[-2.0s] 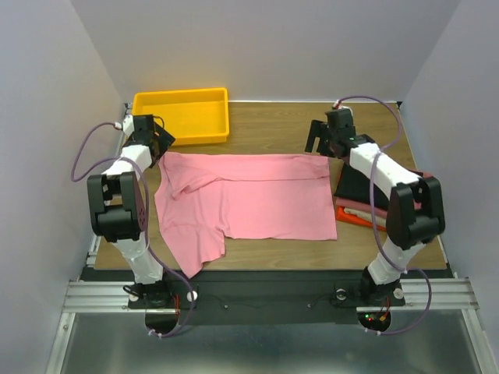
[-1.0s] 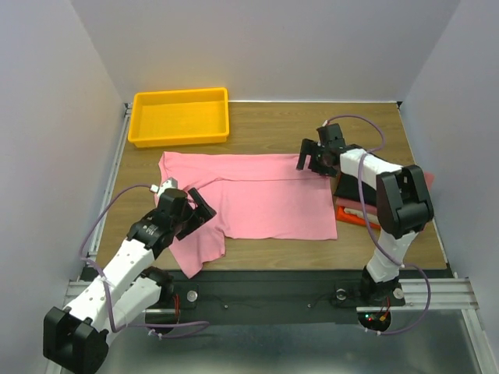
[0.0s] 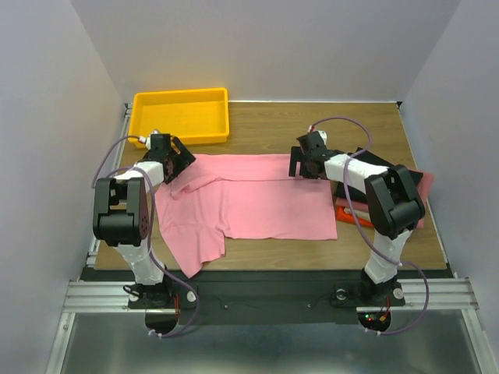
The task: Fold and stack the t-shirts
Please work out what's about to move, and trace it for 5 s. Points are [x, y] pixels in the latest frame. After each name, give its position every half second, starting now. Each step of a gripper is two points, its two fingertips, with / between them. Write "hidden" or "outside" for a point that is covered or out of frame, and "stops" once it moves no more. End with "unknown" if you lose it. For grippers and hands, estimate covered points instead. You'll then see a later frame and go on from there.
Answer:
pink t-shirt: [238, 203] [240, 194] [241, 192] [241, 192] [241, 192] [241, 192] [242, 191] [242, 190] [242, 190] [243, 189] [245, 184]
robot's left gripper: [177, 176]/[194, 161] [176, 158]/[193, 144] [169, 160]/[186, 144] [200, 235]/[223, 224] [205, 253]/[225, 244] [204, 251]/[217, 244] [202, 235]/[203, 235] [202, 233]/[202, 233] [200, 229]/[200, 229] [196, 225]/[196, 225] [195, 204]/[195, 204]
robot's right gripper: [295, 172]/[319, 174] [301, 161]/[324, 164] [301, 158]/[326, 161] [305, 192]/[329, 195] [305, 192]/[329, 195] [306, 192]/[330, 196] [303, 204]/[327, 208] [305, 225]/[330, 233] [318, 220]/[337, 229] [330, 222]/[330, 222] [325, 205]/[325, 205]

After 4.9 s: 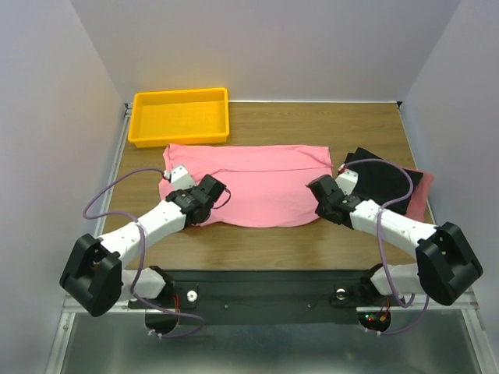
pink t-shirt: [245, 185] [245, 178] [246, 174] [246, 172] stops
robot's left gripper: [196, 207]/[196, 207] [191, 185]/[191, 185] [190, 167]/[190, 167] [183, 160]/[201, 153] [167, 171]/[189, 157] [167, 179]/[178, 171] [173, 173]/[177, 170] [174, 170]/[174, 170] [173, 163]/[173, 163] [175, 149]/[175, 149] [170, 153]/[188, 143]
robot's right gripper: [325, 209]/[325, 209] [325, 188]/[325, 188] [326, 174]/[326, 174] [314, 167]/[327, 170] [305, 167]/[329, 173] [298, 184]/[322, 186] [299, 182]/[323, 184] stops

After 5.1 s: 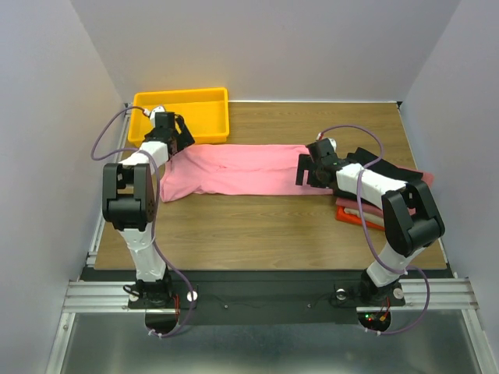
pink t-shirt: [244, 170] [244, 170] [243, 175] [238, 197] [234, 208] [248, 220] [269, 225] [275, 203] [275, 198] stops
robot's left gripper: [168, 152]/[189, 141] [181, 159]/[202, 147] [178, 174]/[196, 160] [166, 169]/[185, 155] [171, 159]/[186, 148] [196, 168]/[217, 159] [259, 155]/[281, 152] [258, 132]/[278, 125] [256, 121]/[273, 110] [261, 118]/[277, 108] [248, 119]/[271, 111]
robot's right gripper: [301, 181]/[325, 183] [286, 147]/[310, 148] [283, 161]/[305, 162] [271, 215]/[295, 216] [259, 232]/[283, 231] [269, 244]/[293, 244] [281, 248]/[305, 250] [277, 245]/[303, 245] [269, 249]/[293, 249] [264, 246]/[288, 246] [270, 233]/[295, 232]

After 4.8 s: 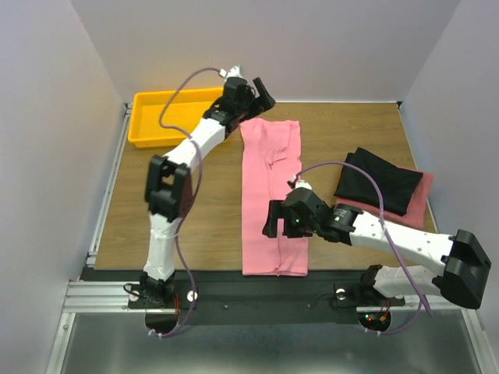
pink t-shirt: [273, 198] [273, 198] [273, 198] [273, 198] [273, 198] [272, 195] [271, 180] [271, 172] [271, 168] stops
robot's left gripper: [255, 112]/[275, 102] [241, 219]/[264, 215] [233, 272]/[254, 270] [237, 276]/[249, 275] [246, 277]/[246, 277] [252, 268]/[252, 268] [252, 221]/[252, 221] [250, 188]/[250, 188] [248, 174]/[248, 174] [246, 171]/[256, 168] [237, 176]/[259, 170]
robot's right gripper: [264, 232]/[288, 231] [286, 248]/[312, 247] [296, 273]/[321, 273] [297, 275]/[309, 275] [304, 279]/[304, 279] [301, 273]/[301, 273] [296, 227]/[296, 227] [292, 191]/[292, 191] [293, 173]/[293, 173] [285, 169]/[300, 171] [282, 168]/[306, 172]

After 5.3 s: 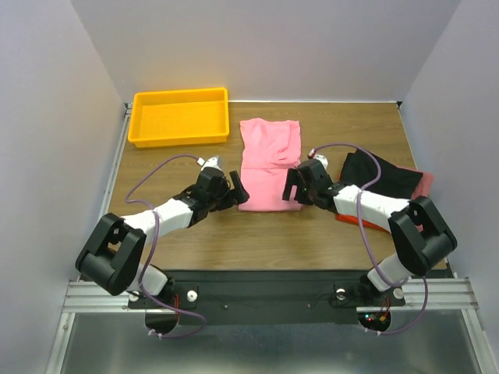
pink t-shirt: [271, 166] [271, 166] [274, 172] [270, 203] [270, 190] [269, 178] [270, 173] stops
robot's left gripper: [227, 201]/[249, 195] [239, 211]/[249, 208] [248, 216]/[248, 216] [253, 248]/[253, 248] [251, 215]/[251, 215] [243, 168]/[243, 168] [241, 153]/[241, 153] [231, 155]/[252, 147] [225, 164]/[247, 156] [204, 201]/[226, 190] [195, 205]/[216, 193]
robot's right gripper: [284, 193]/[307, 197] [294, 205]/[304, 209] [301, 216]/[301, 216] [302, 250]/[302, 250] [296, 205]/[297, 205] [299, 161]/[299, 161] [297, 144]/[298, 144] [281, 145]/[301, 149] [284, 145]/[307, 148] [283, 167]/[304, 166] [282, 169]/[283, 168]

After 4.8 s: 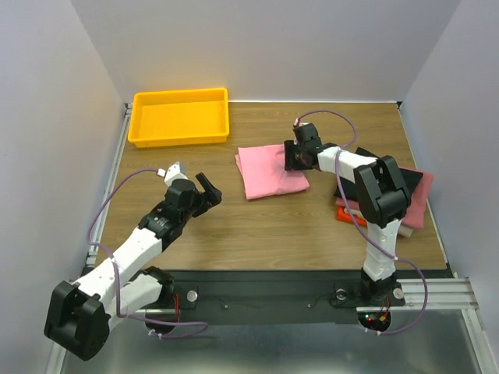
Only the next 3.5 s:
pink t-shirt: [271, 171] [267, 177] [323, 170] [355, 163] [373, 167] [377, 172] stops
robot's left gripper: [198, 204]/[220, 192] [192, 209]/[214, 197] [189, 211]/[211, 199] [188, 207]/[210, 195] [189, 200]/[212, 189] [188, 200]/[211, 188] [184, 199]/[207, 187] [172, 192]/[195, 176]
robot's right gripper: [284, 167]/[297, 166] [287, 175]/[290, 174] [329, 157]/[331, 157] [368, 145]/[371, 145] [395, 152]/[398, 152] [387, 164]/[416, 171] [354, 156]/[380, 165] [336, 169]/[357, 176]

